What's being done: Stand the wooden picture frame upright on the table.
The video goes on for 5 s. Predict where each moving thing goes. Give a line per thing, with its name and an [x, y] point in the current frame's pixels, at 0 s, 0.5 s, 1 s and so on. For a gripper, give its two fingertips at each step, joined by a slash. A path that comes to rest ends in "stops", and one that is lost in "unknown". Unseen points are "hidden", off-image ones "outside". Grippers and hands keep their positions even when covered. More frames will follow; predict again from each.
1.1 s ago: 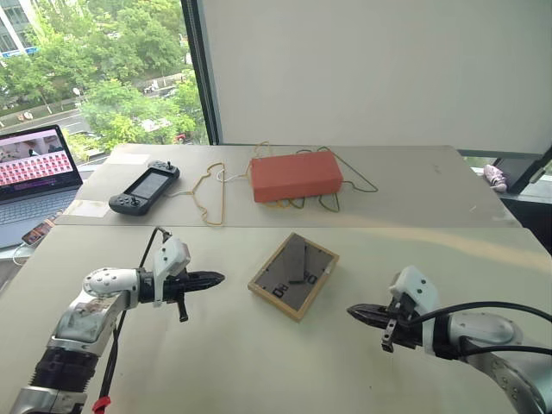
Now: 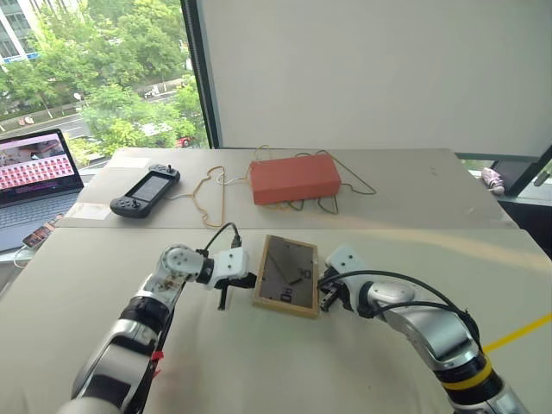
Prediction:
wooden picture frame: [287, 275] [278, 288] [276, 292] [270, 290] [260, 287] [260, 284] [260, 283] [264, 285] stops
left gripper: [261, 281]/[260, 284] [242, 309]/[241, 312] [233, 297]/[229, 317] [241, 285]/[234, 311] [255, 285]/[244, 304] [256, 286]/[249, 297] [257, 285]/[250, 295] [261, 287]/[254, 297] stops
right gripper: [315, 284]/[315, 287] [308, 297]/[308, 301] [308, 303]/[308, 307] [302, 305]/[302, 308] [292, 310]/[292, 312] [276, 287]/[275, 289] [250, 267]/[249, 270] [237, 270]/[235, 272] [261, 266]/[260, 269] [282, 267]/[281, 280] [290, 272]/[288, 302]

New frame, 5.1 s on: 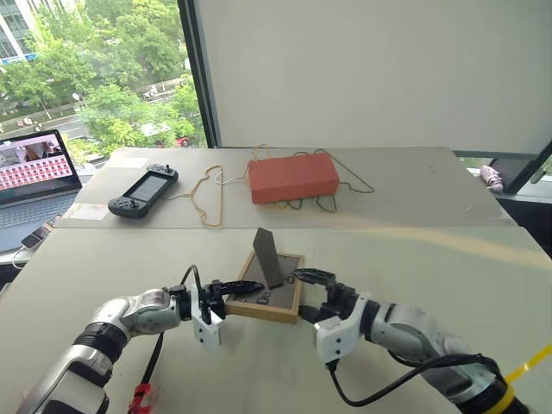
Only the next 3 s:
wooden picture frame: [267, 285] [273, 271] [282, 252] [290, 232] [290, 254] [295, 259] [295, 260]
left gripper: [264, 285]/[257, 296] [248, 273]/[249, 290] [228, 257]/[239, 283] [224, 265]/[238, 296] [231, 266]/[246, 298] [216, 262]/[237, 286] [189, 254]/[218, 266]
right gripper: [292, 273]/[289, 306] [292, 264]/[291, 293] [298, 249]/[297, 270] [310, 230]/[306, 244] [308, 248]/[305, 253] [338, 254]/[328, 261] [382, 255]/[359, 262]

